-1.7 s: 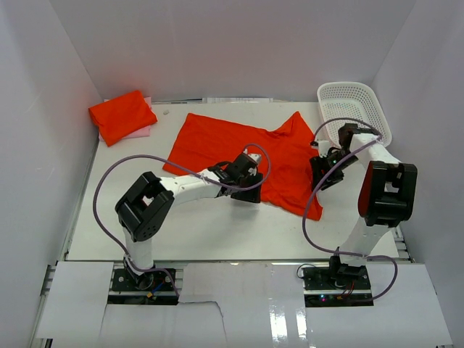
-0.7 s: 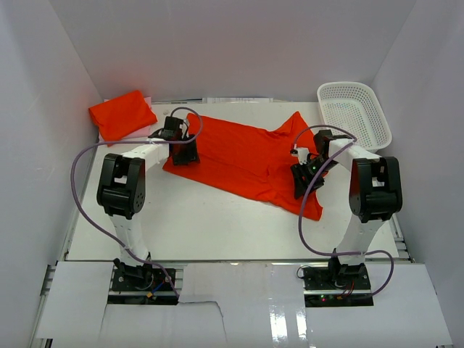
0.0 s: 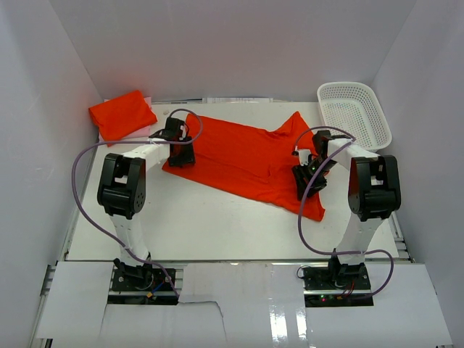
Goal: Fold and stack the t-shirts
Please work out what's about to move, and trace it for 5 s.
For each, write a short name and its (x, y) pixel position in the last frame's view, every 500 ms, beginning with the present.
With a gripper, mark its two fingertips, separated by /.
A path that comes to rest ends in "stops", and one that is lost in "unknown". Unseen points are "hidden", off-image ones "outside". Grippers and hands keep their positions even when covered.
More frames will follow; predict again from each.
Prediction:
orange-red t-shirt: (249, 160) (251, 167) (252, 174) (253, 184) stops
robot's left gripper: (180, 166)/(192, 164) (181, 176)/(193, 174) (180, 197)/(192, 192) (179, 213)/(191, 205) (170, 205)/(184, 196) (163, 178)/(176, 170) (158, 165)/(170, 157) (152, 158)/(164, 150) (151, 156)/(163, 149) (152, 160)/(164, 153) (152, 162)/(164, 154)
robot's right gripper: (299, 199)/(308, 197) (306, 200)/(315, 196) (310, 202)/(319, 198) (312, 211)/(321, 206) (311, 171)/(320, 165) (293, 140)/(302, 135) (272, 127)/(284, 121) (263, 122)/(276, 117) (264, 124)/(276, 119) (269, 122)/(282, 119) (283, 118)/(293, 117)

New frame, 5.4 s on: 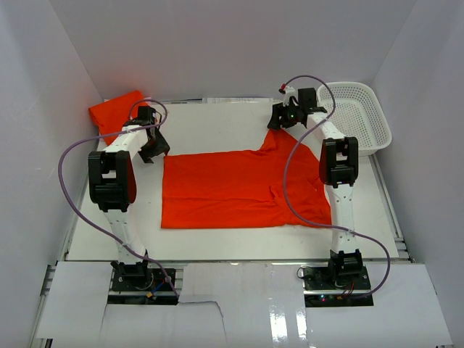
robot's left gripper: (152, 162)/(164, 154) (152, 161)/(165, 154) (152, 162)/(165, 155) (153, 159)/(165, 152) (161, 160)/(168, 156) (166, 161)/(166, 161) (165, 161)/(165, 161) (166, 150)/(166, 150) (170, 156)/(170, 156) (169, 166)/(169, 166) (164, 169)/(169, 166)
robot's right gripper: (269, 126)/(278, 123) (269, 126)/(278, 123) (275, 126)/(275, 126) (277, 129)/(277, 129) (277, 129)/(277, 129) (277, 129)/(277, 129) (279, 114)/(279, 114) (282, 119)/(282, 119) (289, 123)/(289, 123) (289, 129)/(289, 129) (290, 133)/(290, 133)

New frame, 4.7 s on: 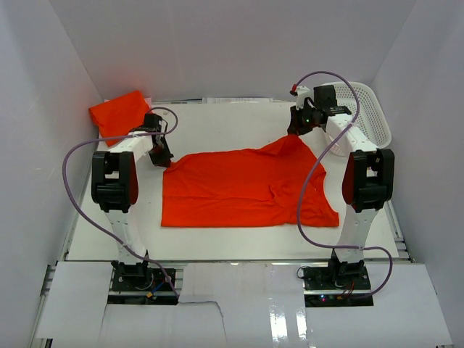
robot's left gripper: (168, 167)/(168, 167) (162, 170)/(168, 168) (161, 163)/(167, 160) (157, 160)/(163, 155) (162, 162)/(168, 157) (164, 160)/(168, 156) (166, 159)/(168, 158) (166, 158)/(166, 158) (160, 153)/(160, 153) (162, 159)/(162, 159) (160, 153)/(160, 153)
robot's right gripper: (289, 131)/(289, 131) (290, 133)/(290, 133) (290, 135)/(290, 135) (290, 134)/(290, 134) (290, 134)/(290, 134) (290, 134)/(290, 134) (290, 134)/(290, 134) (290, 135)/(290, 135) (293, 131)/(293, 131) (296, 140)/(296, 140) (303, 143)/(303, 143)

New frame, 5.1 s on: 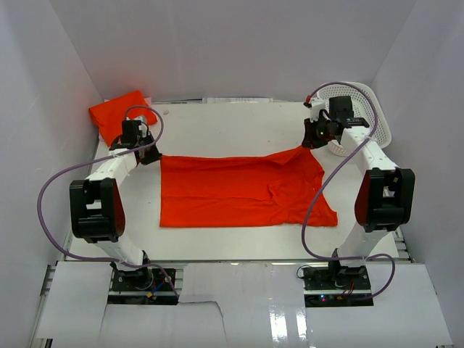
orange-red t-shirt: (249, 190) (249, 192) (249, 193) (249, 194) (249, 196) (249, 197) (249, 198) (249, 199) (249, 200) (251, 203) (252, 204)
robot's left gripper: (161, 157)/(161, 157) (162, 161)/(162, 161) (158, 162)/(158, 162) (158, 166)/(158, 166) (158, 169)/(158, 169) (157, 170)/(157, 170) (156, 171)/(156, 171) (157, 184)/(157, 184) (159, 192)/(159, 192) (163, 199)/(163, 199) (155, 199)/(166, 193)
robot's right gripper: (304, 145)/(304, 145) (306, 146)/(306, 146) (307, 150)/(307, 150) (308, 154)/(308, 154) (309, 163)/(309, 163) (309, 166)/(309, 166) (310, 175)/(310, 175) (309, 182)/(309, 182) (309, 196)/(309, 196) (313, 204)/(313, 204) (310, 204)/(324, 197)

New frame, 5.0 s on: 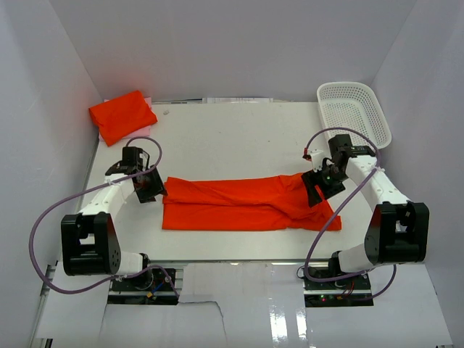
orange-red t-shirt: (252, 204) (252, 204) (252, 204) (252, 204) (252, 204) (252, 204) (252, 204) (248, 195) (245, 185) (242, 178) (240, 176)
robot's left gripper: (156, 199)/(166, 193) (154, 182)/(165, 177) (153, 173)/(164, 168) (154, 174)/(164, 169) (157, 180)/(168, 175) (167, 185)/(175, 182) (169, 184)/(170, 184) (163, 185)/(163, 185) (162, 172)/(163, 171) (159, 164)/(159, 164) (149, 152)/(159, 146)
robot's right gripper: (310, 206)/(324, 199) (307, 192)/(322, 186) (315, 178)/(330, 175) (314, 174)/(319, 173) (316, 173)/(316, 173) (317, 172)/(317, 172) (317, 172)/(317, 172) (319, 170)/(319, 170) (315, 160)/(315, 160) (306, 147)/(306, 147) (297, 140)/(305, 139)

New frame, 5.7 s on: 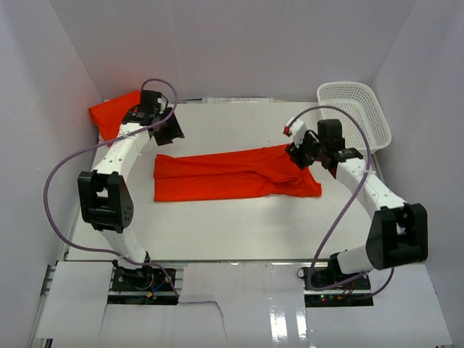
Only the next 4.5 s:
robot's left gripper: (173, 141)/(184, 136) (212, 152)/(222, 148) (232, 150)/(242, 146) (241, 156)/(250, 152) (243, 163)/(252, 158) stops
robot's right gripper: (291, 159)/(299, 149) (288, 187)/(294, 173) (289, 194)/(293, 180) (284, 190)/(288, 177) (278, 182)/(282, 169) (266, 170)/(272, 157) (265, 173)/(271, 160) (277, 184)/(280, 170) (279, 182)/(282, 170) (279, 180)/(282, 168)

